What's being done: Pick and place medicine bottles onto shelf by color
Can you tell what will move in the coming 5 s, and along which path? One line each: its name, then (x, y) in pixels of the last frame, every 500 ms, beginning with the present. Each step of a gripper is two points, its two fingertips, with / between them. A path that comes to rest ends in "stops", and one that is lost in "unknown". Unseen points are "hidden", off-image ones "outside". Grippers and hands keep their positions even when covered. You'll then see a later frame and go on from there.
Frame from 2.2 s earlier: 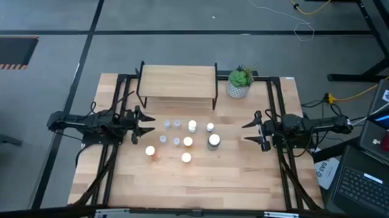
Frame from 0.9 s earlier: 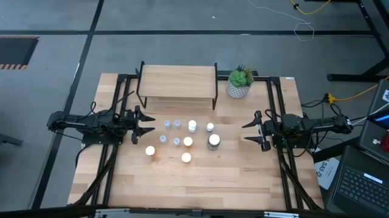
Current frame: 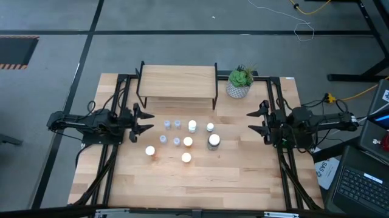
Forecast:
large clear bottle with white cap: (213, 142) (213, 142) (213, 142) (213, 142) (213, 142) (213, 142) (213, 142) (213, 142) (210, 116) (207, 90) (204, 64)
robot's right gripper: (248, 126)/(246, 115) (226, 136)/(224, 125) (208, 137)/(207, 127) (215, 138)/(215, 128) (214, 142)/(214, 132) (213, 146)/(213, 133) (212, 146)/(213, 132) (213, 146)/(214, 134) (214, 139)/(215, 130) (201, 80)/(205, 70) (205, 66)/(209, 58)

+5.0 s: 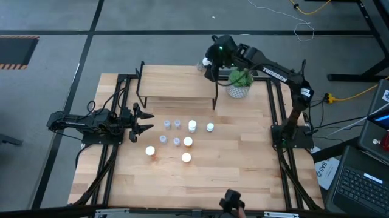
large clear bottle with white cap: (204, 64) (206, 67) (208, 70) stops
robot's right gripper: (205, 66)/(209, 58) (209, 72)/(213, 63) (208, 66)/(214, 54) (209, 103)/(211, 90) (216, 127)/(220, 114) (229, 140)/(234, 127) (212, 144)/(216, 133) (213, 144)/(217, 132) (212, 134)/(217, 123) (208, 133)/(212, 121) (207, 132)/(211, 122)

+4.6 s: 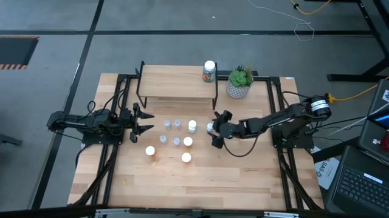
small bottle with white cap: (210, 128) (210, 128) (206, 126) (201, 106) (202, 90) stops
robot's right gripper: (208, 133)/(212, 121) (207, 132)/(211, 123) (205, 129)/(208, 124) (197, 107)/(201, 102) (201, 89)/(205, 85) (198, 85)/(207, 78) (184, 112)/(187, 101) (181, 134)/(183, 123) (189, 130)/(192, 120) stops

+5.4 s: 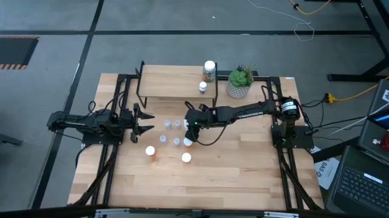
medium white medicine bottle: (188, 124) (171, 108) (143, 120) (140, 119) (141, 118) (140, 119) (138, 121) (136, 122) stops
robot's left gripper: (154, 117)/(154, 126) (154, 118)/(154, 126) (154, 117)/(154, 126) (149, 112)/(150, 120) (144, 110)/(148, 115) (144, 105)/(148, 110) (143, 100)/(147, 105) (145, 103)/(150, 109) (137, 112)/(145, 120) (137, 115)/(144, 122) (139, 117)/(145, 126)
robot's right gripper: (187, 125)/(190, 120) (180, 95)/(182, 91) (178, 102)/(180, 100) (197, 104)/(198, 101) (232, 99)/(235, 97) (228, 121)/(228, 120) (225, 124)/(224, 123) (236, 118)/(236, 117) (232, 118)/(231, 118) stops

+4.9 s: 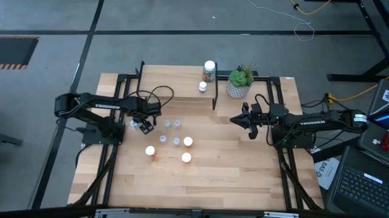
medium white medicine bottle: (136, 124) (136, 124) (143, 116) (157, 94) (169, 78) (175, 73) (180, 71) stops
robot's left gripper: (139, 117)/(145, 125) (141, 120)/(146, 126) (144, 120)/(147, 124) (160, 102)/(163, 107) (166, 74)/(171, 78) (173, 70)/(177, 74) (179, 70)/(183, 74) (179, 68)/(183, 72) (176, 68)/(182, 72) (177, 64)/(183, 69) (180, 54)/(186, 61)

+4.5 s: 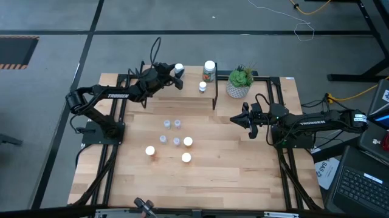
robot's left gripper: (177, 64)/(183, 69) (180, 54)/(186, 61) (169, 95)/(172, 103) (155, 128)/(155, 138) (148, 149)/(146, 159) (150, 141)/(149, 153) (149, 146)/(147, 160) (150, 146)/(150, 159) (151, 145)/(151, 158) (153, 144)/(154, 156) (152, 143)/(154, 155)

